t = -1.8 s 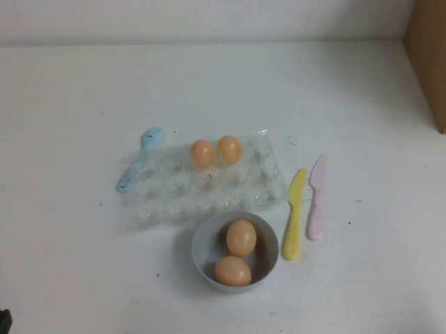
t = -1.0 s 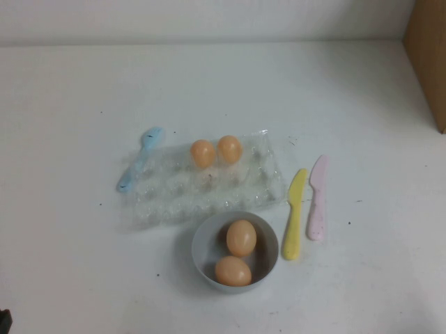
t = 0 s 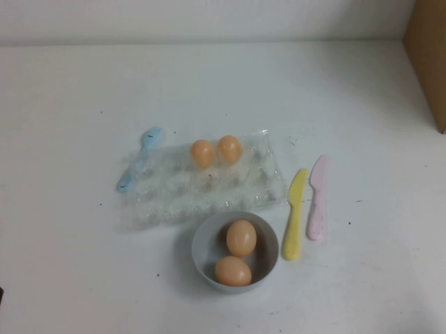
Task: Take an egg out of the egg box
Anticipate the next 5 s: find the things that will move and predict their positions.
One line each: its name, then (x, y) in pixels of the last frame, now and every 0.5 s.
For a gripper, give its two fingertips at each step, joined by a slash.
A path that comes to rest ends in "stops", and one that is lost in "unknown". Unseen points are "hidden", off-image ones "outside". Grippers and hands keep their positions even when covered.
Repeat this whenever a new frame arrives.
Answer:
brown egg: (203, 153) (203, 153) (203, 153) (203, 153) (203, 153) (203, 153) (203, 153) (203, 153) (202, 151) (202, 146) (201, 141)
robot's left gripper: outside outside (1, 239)/(1, 239) (83, 152)/(83, 152) (165, 105)/(165, 105) (184, 120)/(197, 148) (199, 127)/(210, 156) (194, 131)/(205, 159) (202, 142)/(211, 165) (198, 144)/(205, 162) (198, 135)/(204, 151)

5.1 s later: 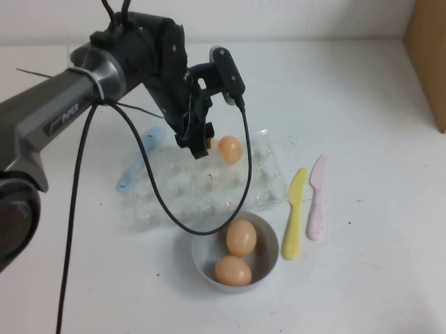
brown egg: (201, 140) (227, 154) (243, 163) hidden (215, 246) (216, 243) stops
robot's left gripper: (197, 130)/(203, 146) (217, 124)/(223, 144) (207, 192)/(214, 214) (225, 208)/(233, 228) (217, 213)/(228, 241) (214, 185)/(221, 200) (168, 234)/(168, 235) (148, 227)/(148, 227) (129, 243)/(129, 243) (9, 279)/(10, 279) outside

